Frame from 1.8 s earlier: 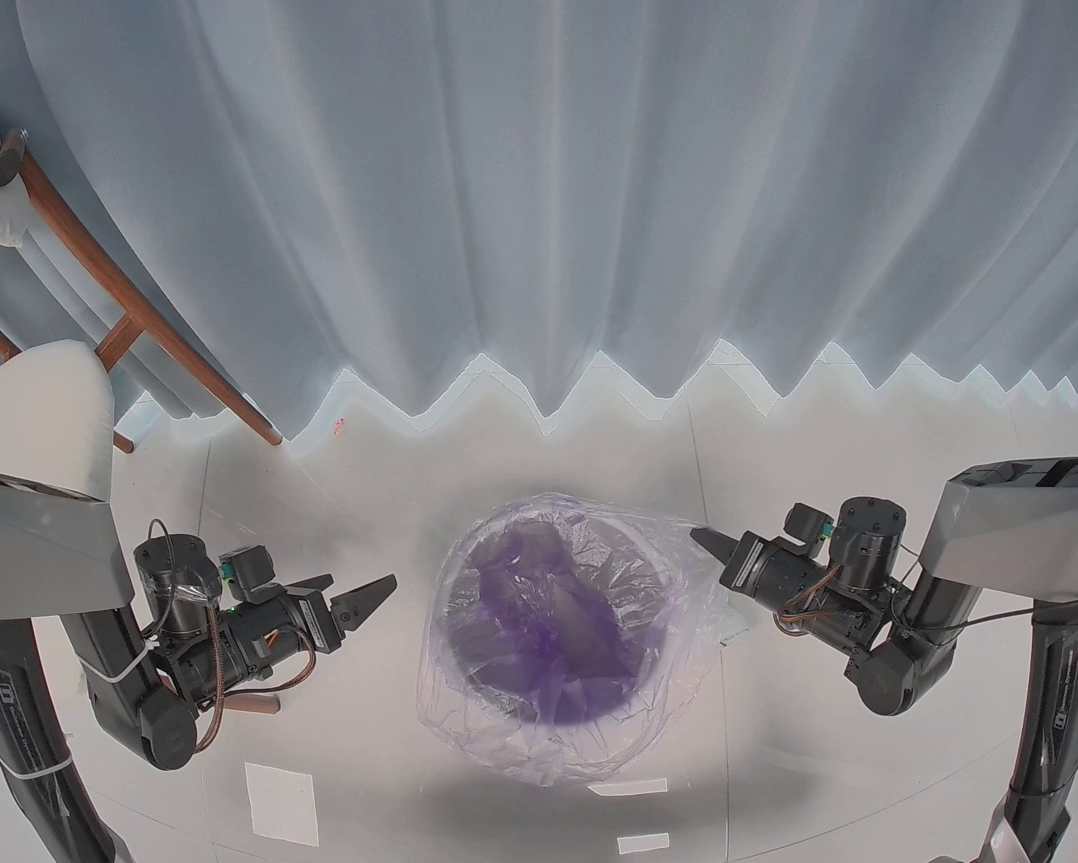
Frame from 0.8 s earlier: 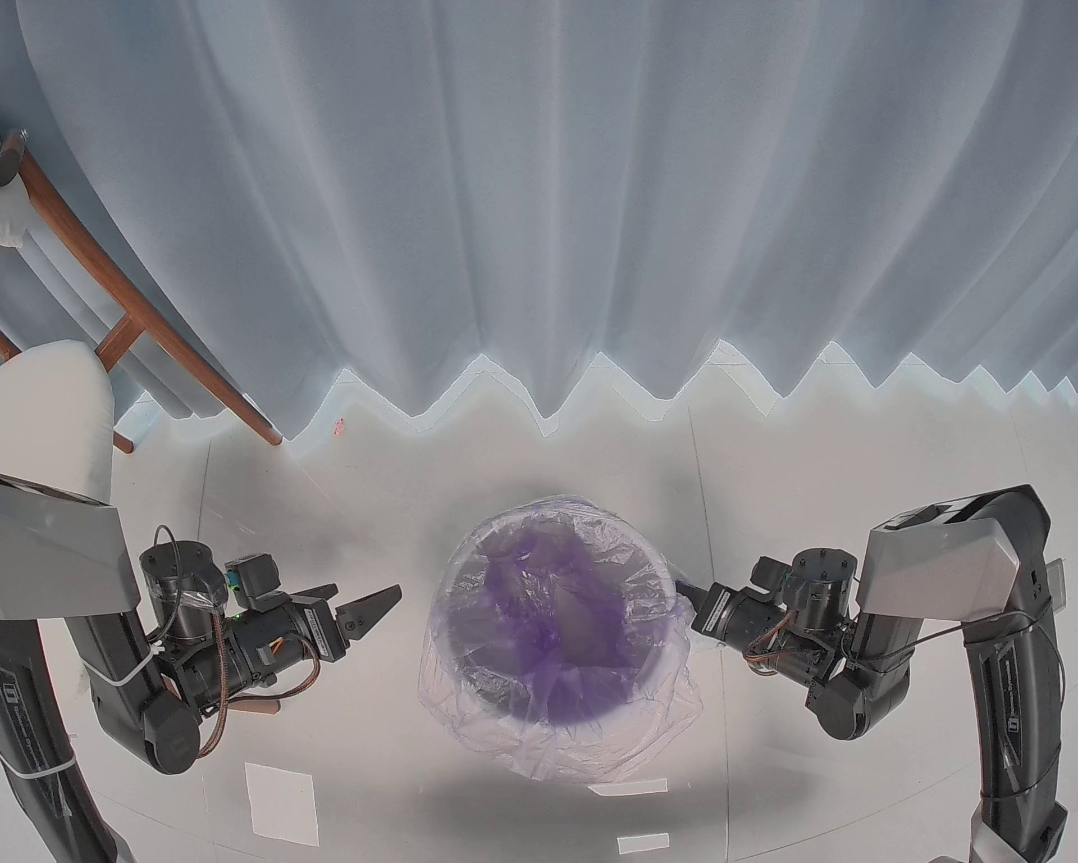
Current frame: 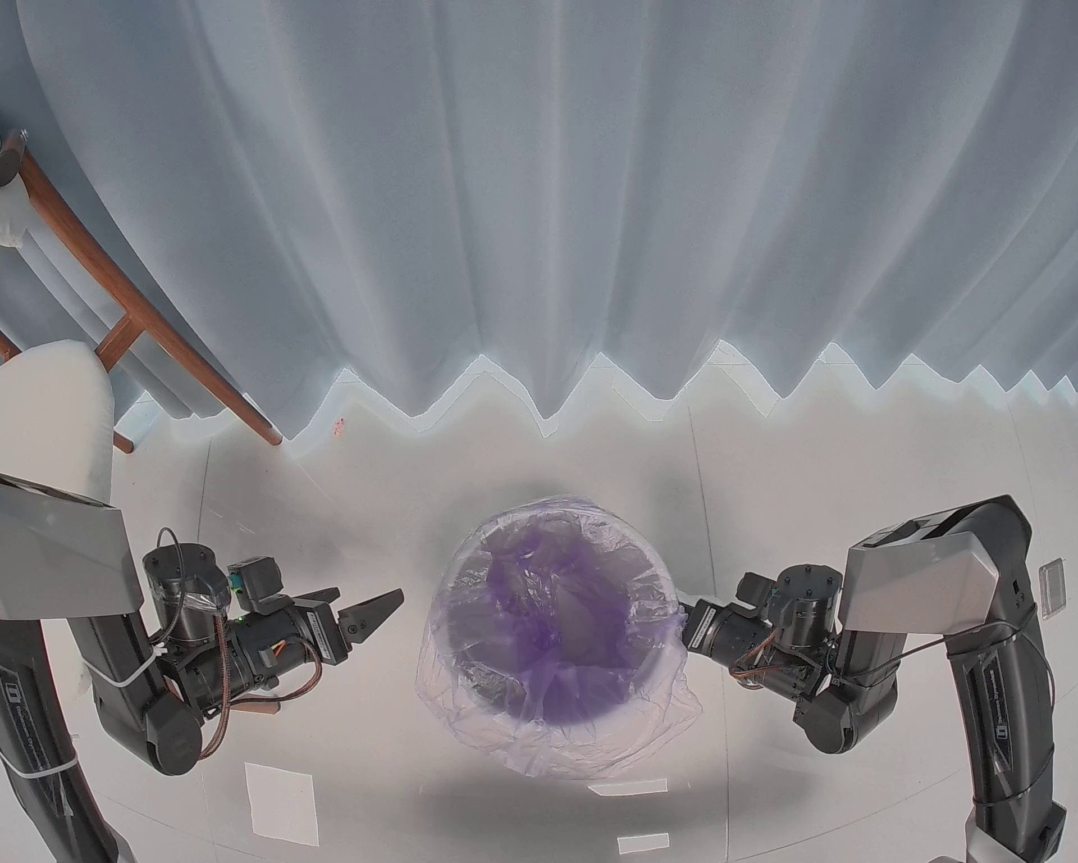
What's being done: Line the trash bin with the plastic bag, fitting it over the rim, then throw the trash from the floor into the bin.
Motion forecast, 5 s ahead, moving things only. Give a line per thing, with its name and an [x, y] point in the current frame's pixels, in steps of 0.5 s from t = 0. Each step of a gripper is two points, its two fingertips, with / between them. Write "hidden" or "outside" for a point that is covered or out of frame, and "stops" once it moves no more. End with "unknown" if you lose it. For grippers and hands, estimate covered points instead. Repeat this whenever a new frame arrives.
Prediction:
purple plastic bag: [556, 639] [562, 633] [566, 631] [569, 630] [569, 630] [569, 618] [569, 596] [569, 575] stops
crumpled white wrapper: hidden [709, 617] [709, 617] [709, 617] [709, 617] [709, 608] [708, 592] [707, 576] stops
robot's left gripper: [338, 598]/[399, 602] [336, 599]/[396, 602] [339, 607]/[400, 612] [343, 595]/[404, 598] [351, 582]/[413, 582] [356, 592]/[418, 592] [366, 609]/[431, 611] [401, 674]/[468, 684] [446, 668]/[515, 693] [508, 691]/[565, 673] [496, 735]/[555, 720]
robot's right gripper: [661, 605]/[664, 606] [657, 604]/[694, 629] [718, 597]/[746, 626] [745, 617]/[770, 643] [727, 660]/[757, 682] [725, 663]/[756, 684] [725, 665]/[756, 687] [724, 666]/[755, 687] [726, 664]/[758, 683] [720, 674]/[756, 690] [720, 675]/[756, 691]

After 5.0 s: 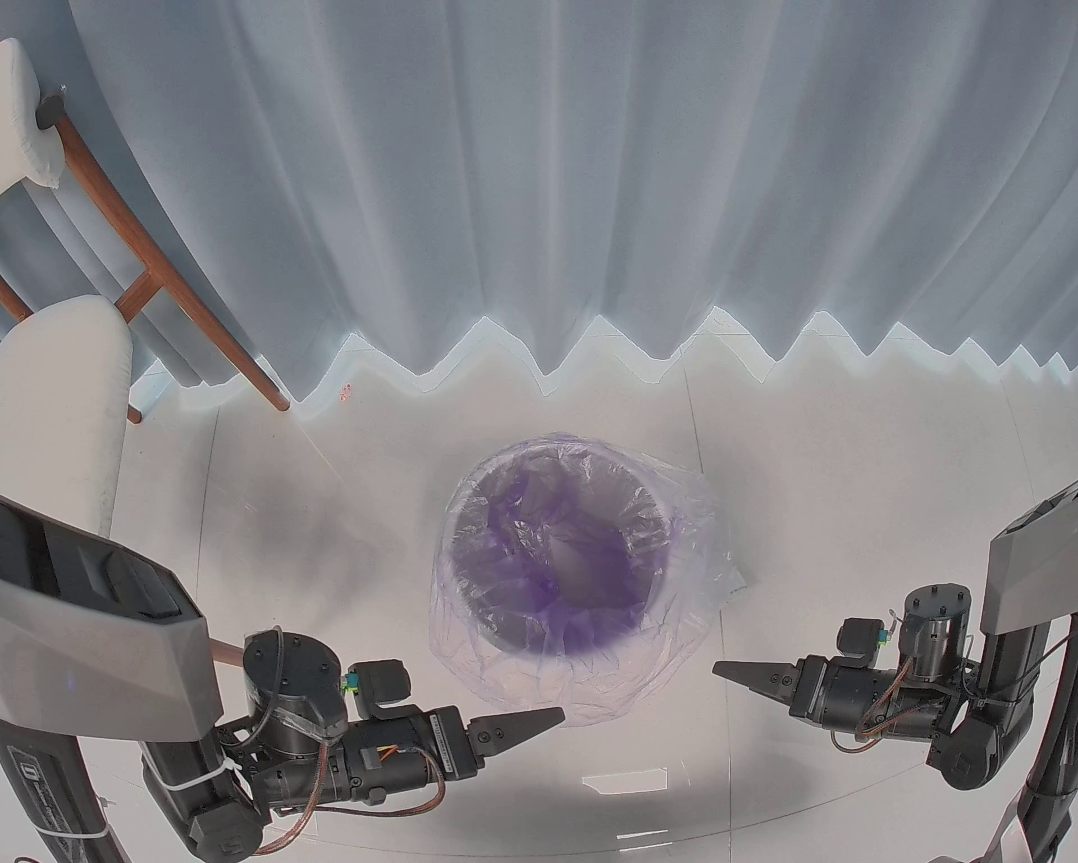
purple plastic bag: [574, 575] [574, 575] [574, 573] [563, 556] [563, 570] stops
robot's left gripper: [496, 735]/[555, 720] [590, 695]/[618, 621] [610, 697]/[637, 623] [542, 657]/[610, 657] [520, 694]/[596, 741] [586, 729]/[680, 761] [357, 397]/[379, 371] [178, 299]/[151, 266] [147, 288]/[107, 261] [151, 296]/[107, 273] [156, 305]/[115, 293]
robot's right gripper: [720, 675]/[756, 691] [718, 673]/[754, 691] [716, 671]/[752, 690] [716, 672]/[753, 692] [716, 673]/[753, 692] [704, 672]/[736, 700] [641, 651]/[674, 701] [541, 627]/[611, 690] [534, 658]/[612, 715] [554, 635]/[625, 694] [579, 654]/[616, 685]

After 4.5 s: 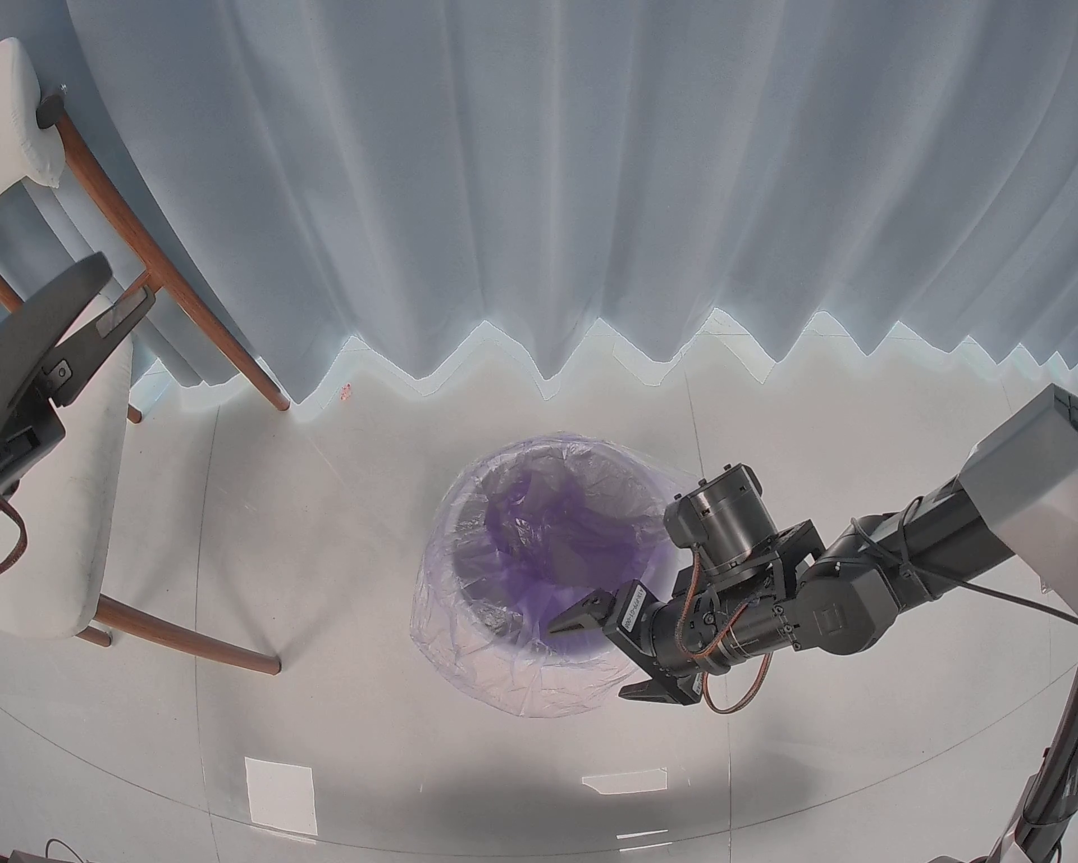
robot's left gripper: [151, 296]/[107, 273] [156, 305]/[115, 293] [156, 306]/[116, 295] [159, 311]/[118, 301] [160, 314]/[118, 306] [168, 320]/[125, 313] [301, 501]/[277, 524] [388, 536]/[397, 610] [431, 563]/[465, 617] [422, 488]/[481, 504] [386, 505]/[438, 506]
robot's right gripper: [554, 635]/[625, 694] [579, 654]/[616, 685] [607, 703]/[612, 706] [605, 713]/[610, 714] [580, 704]/[625, 720] [586, 722]/[666, 746] [630, 642]/[692, 686] [716, 565]/[745, 629] [739, 558]/[759, 623] [737, 562]/[758, 628] [723, 583]/[749, 646]

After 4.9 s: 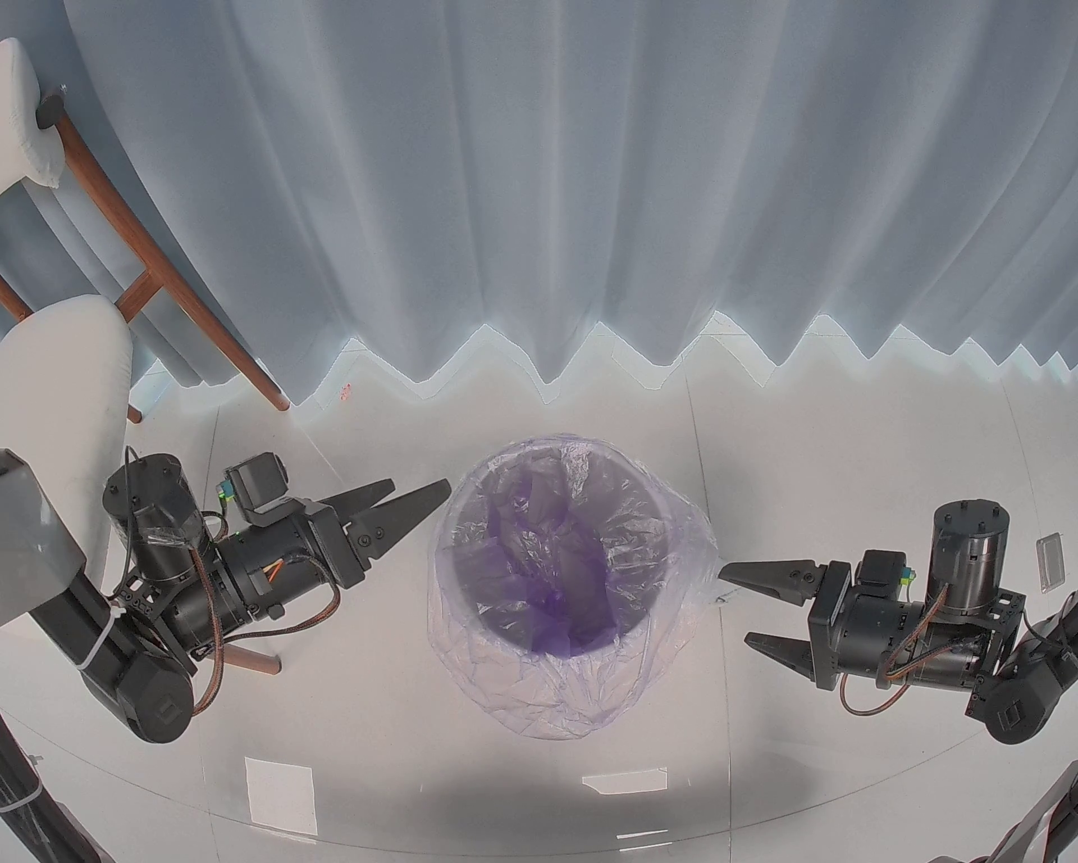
robot's left gripper: [392, 490]/[445, 495] [397, 589]/[453, 598] [389, 638]/[447, 657] [398, 622]/[455, 638] [427, 628]/[429, 628] [420, 629]/[423, 629] [406, 637]/[437, 642] [361, 550]/[422, 557] [306, 431]/[371, 438] [266, 374]/[328, 406] [255, 368]/[316, 402]
robot's right gripper: [726, 579]/[751, 643] [720, 589]/[746, 651] [715, 596]/[744, 657] [712, 602]/[742, 661] [711, 598]/[739, 656] [711, 606]/[735, 658] [708, 616]/[734, 668] [711, 609]/[735, 660] [718, 600]/[744, 647] [715, 572]/[757, 597] [711, 514]/[756, 532]

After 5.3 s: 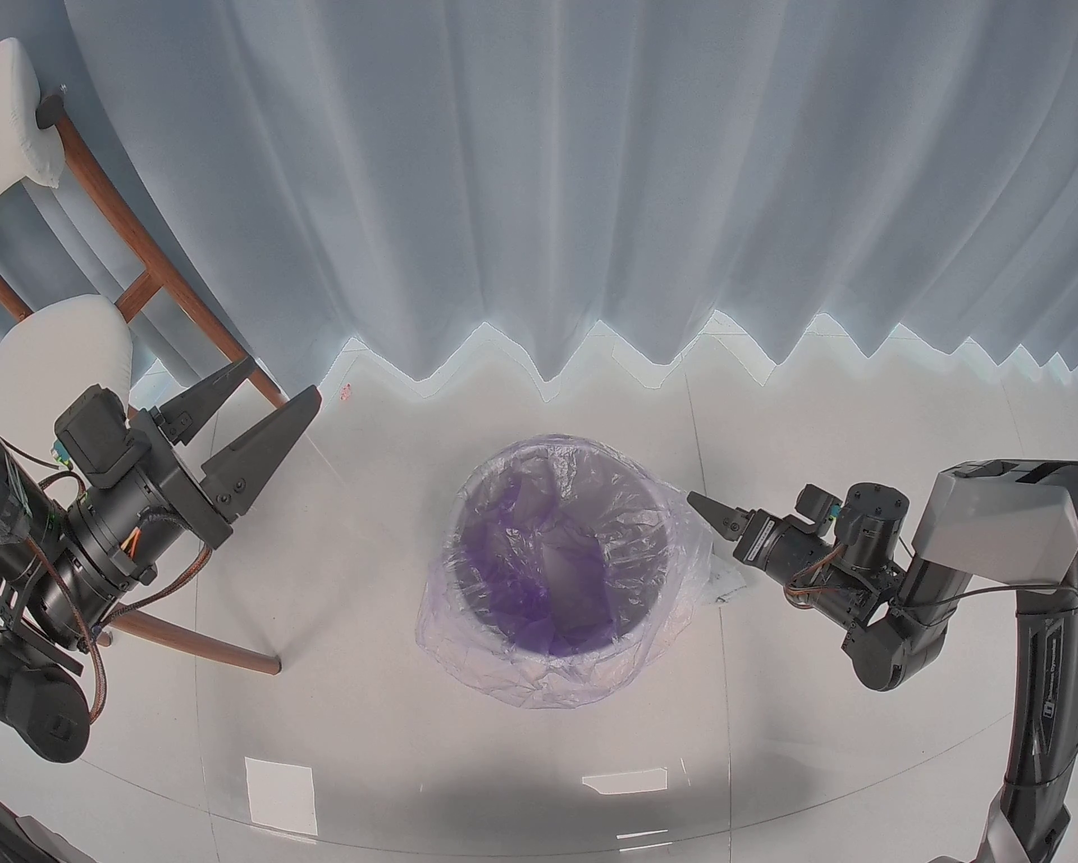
purple plastic bag: [564, 571] [564, 569] [564, 567] [560, 567] [550, 567] [539, 568] [514, 578] stops
crumpled white wrapper: [707, 576] [707, 576] [707, 576] [704, 577] [696, 579] [687, 581] [669, 590] [669, 590] [669, 590] [674, 582] [682, 570]
robot's left gripper: [254, 369]/[315, 402] [264, 383]/[328, 419] [268, 394]/[334, 433] [272, 389]/[338, 428] [241, 317]/[304, 339] [217, 292]/[275, 302] [188, 255]/[244, 256] [186, 254]/[240, 251] [186, 262]/[240, 259] [190, 269]/[245, 267] [190, 269]/[245, 267]
robot's right gripper: [693, 501]/[736, 517] [698, 515]/[705, 518] [691, 535]/[693, 537] [683, 530]/[701, 545] [721, 551]/[767, 579] [730, 602]/[792, 603] [653, 642]/[718, 630] [644, 641]/[710, 629] [633, 610]/[697, 600] [646, 603]/[683, 598] [666, 605]/[673, 605]

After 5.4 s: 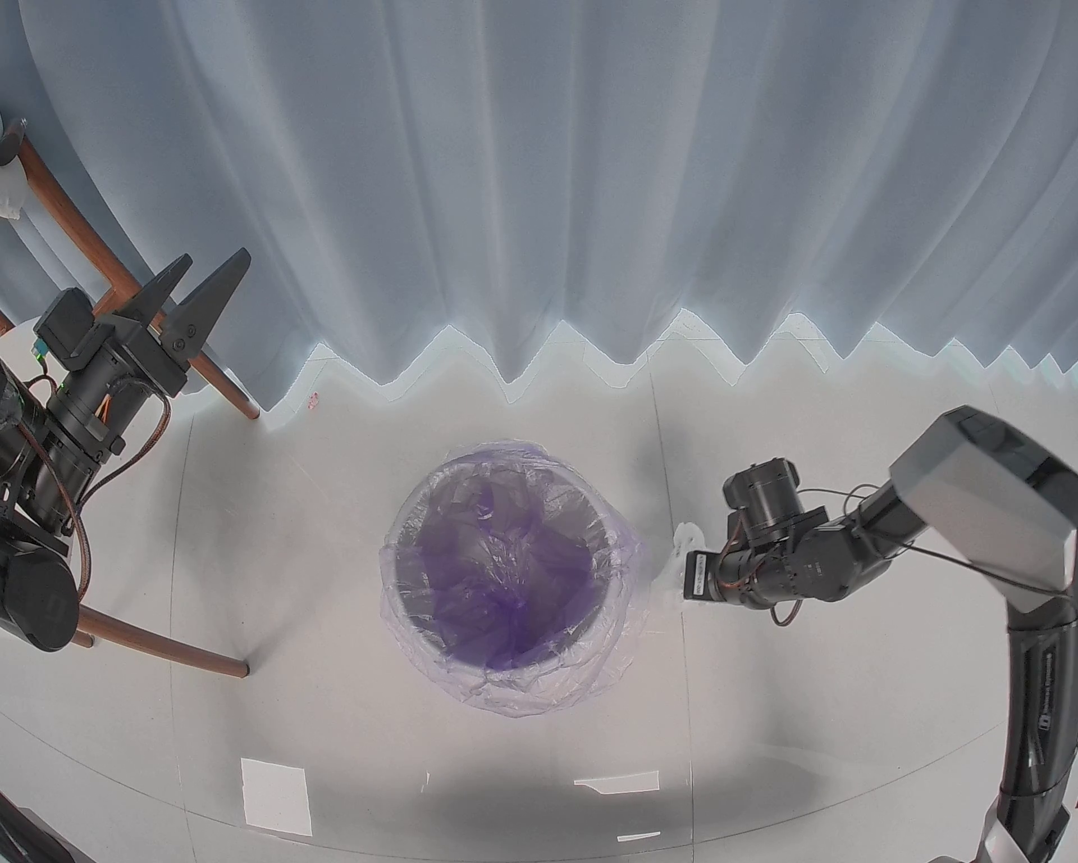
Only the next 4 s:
purple plastic bag: [514, 578] [514, 578] [514, 578] [513, 578] [512, 580] [532, 577] [592, 556] [606, 554] [644, 555]
crumpled white wrapper: [689, 560] [709, 474] [592, 511] [499, 554] [504, 606] [531, 604] [579, 584] [591, 583] [624, 584]
robot's left gripper: [189, 267]/[244, 265] [188, 265]/[243, 263] [186, 258]/[241, 256] [188, 256]/[243, 254] [191, 258]/[247, 257] [195, 256]/[249, 256] [167, 285]/[230, 309] [42, 450]/[96, 499] [47, 687]/[125, 745]
robot's right gripper: [691, 587]/[698, 587] [730, 501]/[737, 502] [584, 530]/[592, 529] [505, 582]/[513, 581] [473, 559]/[557, 551] [592, 441]/[675, 450] [893, 492]/[949, 482] [1052, 624]/outside [1035, 711]/outside

